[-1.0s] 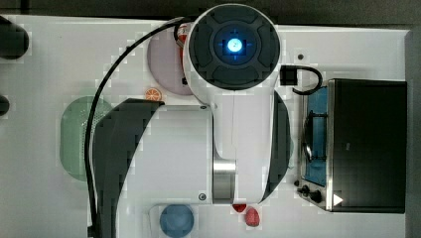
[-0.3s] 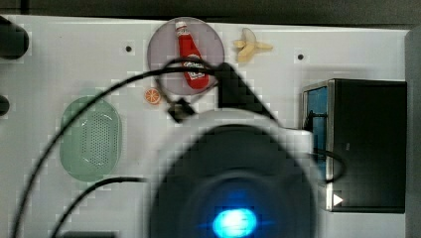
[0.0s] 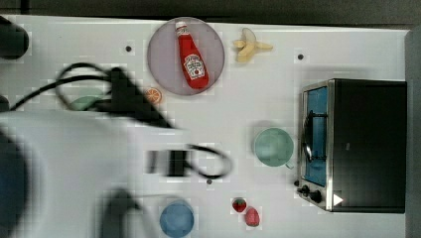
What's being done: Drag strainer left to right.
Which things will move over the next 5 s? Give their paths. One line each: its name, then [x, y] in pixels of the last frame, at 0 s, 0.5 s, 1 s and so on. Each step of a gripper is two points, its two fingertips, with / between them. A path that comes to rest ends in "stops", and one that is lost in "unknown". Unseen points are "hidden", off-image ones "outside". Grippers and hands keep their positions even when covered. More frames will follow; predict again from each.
green oval strainer: [91, 139] [91, 139] [91, 139] [91, 139] [91, 139] [96, 137] [106, 136] [134, 136] [164, 136] [190, 136] [210, 136]
gripper: [155, 161]/[120, 121] [72, 174]/[55, 138] [64, 165]/[57, 131] [94, 158]/[94, 129] [113, 155]/[115, 129] [116, 153]/[118, 127] [127, 155]/[129, 128] [156, 152]/[158, 126] [190, 151]/[190, 124] [207, 152]/[206, 126] [230, 150]/[228, 124]

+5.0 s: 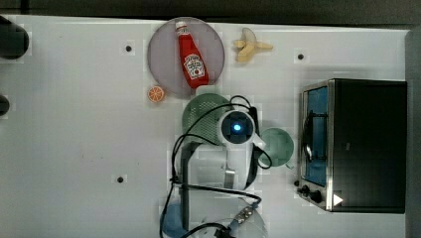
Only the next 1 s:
green oval strainer: [212, 135] [226, 139] [225, 139]
gripper: [233, 151]/[231, 125] [243, 160]/[240, 133] [216, 145]/[202, 116]

